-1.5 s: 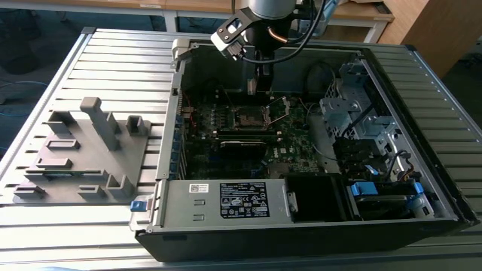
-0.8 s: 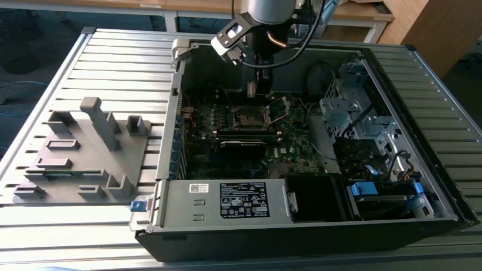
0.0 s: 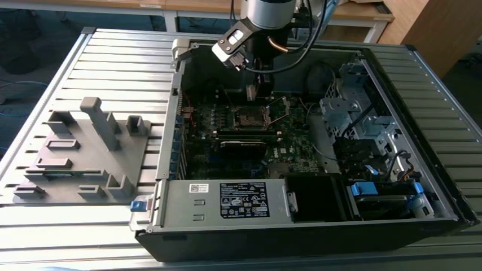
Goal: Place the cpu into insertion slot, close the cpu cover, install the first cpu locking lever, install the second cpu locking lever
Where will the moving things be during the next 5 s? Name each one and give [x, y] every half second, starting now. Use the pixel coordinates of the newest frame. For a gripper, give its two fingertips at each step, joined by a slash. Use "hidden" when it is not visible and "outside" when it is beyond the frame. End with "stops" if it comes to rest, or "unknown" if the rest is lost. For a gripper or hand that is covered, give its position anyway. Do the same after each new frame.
cpu chip: [259, 99] [259, 99] [259, 99] [259, 100] [259, 102] [259, 103] [258, 105] stops
gripper: [260, 103]/[258, 88] [260, 103]/[258, 88] [260, 103]/[258, 89] [260, 104]/[258, 89] [260, 104]/[258, 90] [260, 107]/[258, 92] [260, 110]/[258, 95] [260, 112]/[258, 98] stops

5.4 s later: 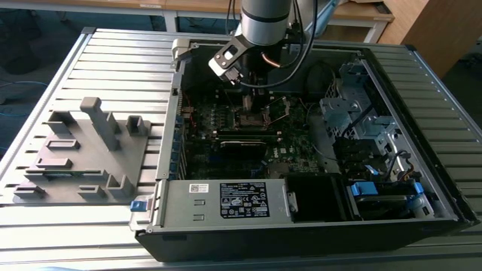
cpu chip: [255, 108] [255, 109] [255, 111] [254, 112] [254, 114] [254, 115] [253, 117] [252, 118] stops
gripper: [257, 112]/[255, 98] [257, 113]/[255, 99] [256, 113]/[255, 99] [256, 115]/[255, 100] [256, 117]/[254, 103] [256, 118]/[254, 105] [255, 120]/[254, 107] [255, 122]/[253, 108] stops

